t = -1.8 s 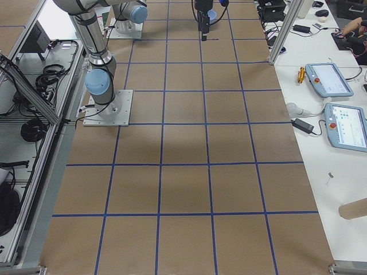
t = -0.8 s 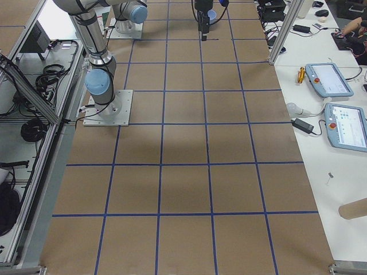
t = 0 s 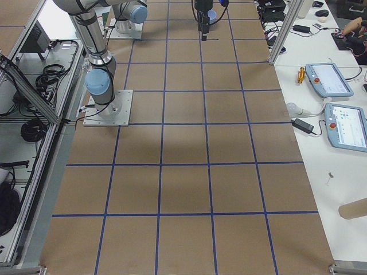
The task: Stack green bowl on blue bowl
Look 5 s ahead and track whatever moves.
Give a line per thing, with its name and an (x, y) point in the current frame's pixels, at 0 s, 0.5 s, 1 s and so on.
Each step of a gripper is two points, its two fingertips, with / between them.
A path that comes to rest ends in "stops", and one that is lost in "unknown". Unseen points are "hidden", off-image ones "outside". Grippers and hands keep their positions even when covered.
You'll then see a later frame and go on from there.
green bowl: hidden hidden hidden hidden hidden hidden (213, 4) (212, 5) (211, 12) stops
robot's left gripper: outside outside outside outside outside outside (196, 7)/(195, 7) (193, 11)/(193, 11) (197, 9)/(191, 10) (200, 1)/(189, 4) outside

